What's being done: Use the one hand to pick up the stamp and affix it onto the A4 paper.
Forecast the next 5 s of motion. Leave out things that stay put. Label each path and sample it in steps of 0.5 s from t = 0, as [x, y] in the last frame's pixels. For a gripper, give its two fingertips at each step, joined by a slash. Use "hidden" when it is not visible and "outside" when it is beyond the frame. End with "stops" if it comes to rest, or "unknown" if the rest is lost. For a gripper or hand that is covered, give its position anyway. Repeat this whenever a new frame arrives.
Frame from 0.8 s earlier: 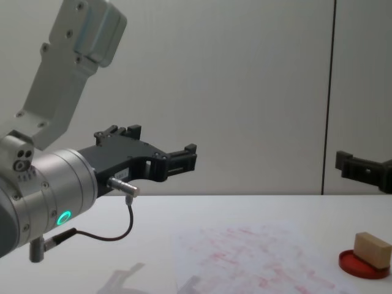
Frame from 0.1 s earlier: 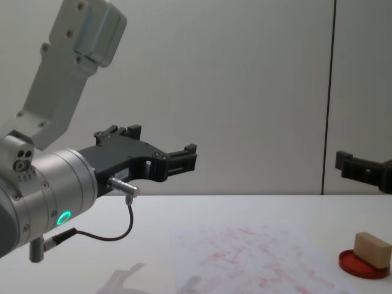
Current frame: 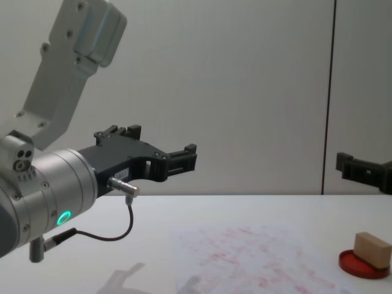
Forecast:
wooden block stamp: [372, 251] [372, 251] [372, 251] [372, 251] [372, 251] [372, 250] [354, 251] [332, 252] [310, 254] [305, 263] [306, 273]
right gripper: [341, 161]/[391, 151] [347, 189]/[391, 178] [354, 217]/[391, 205] [359, 238]/[391, 225] [366, 252]/[391, 241] [370, 249]/[388, 245] [354, 250]/[370, 247] [333, 252]/[348, 248] [311, 254]/[327, 249] [307, 264]/[322, 258] [307, 275]/[323, 269]

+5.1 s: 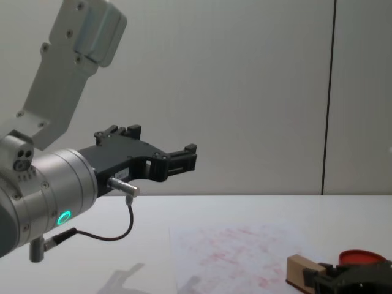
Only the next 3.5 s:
wooden block stamp: [306, 275] [307, 265] [314, 204] [349, 194] [360, 216] [365, 235] [368, 248] [369, 251]
right gripper: [307, 277]/[323, 271] [309, 266]/[325, 260] [316, 205]/[333, 201] [350, 195]/[367, 191] [361, 217]/[377, 213] [366, 236]/[382, 232] [364, 249]/[382, 243] [354, 249]/[390, 240]

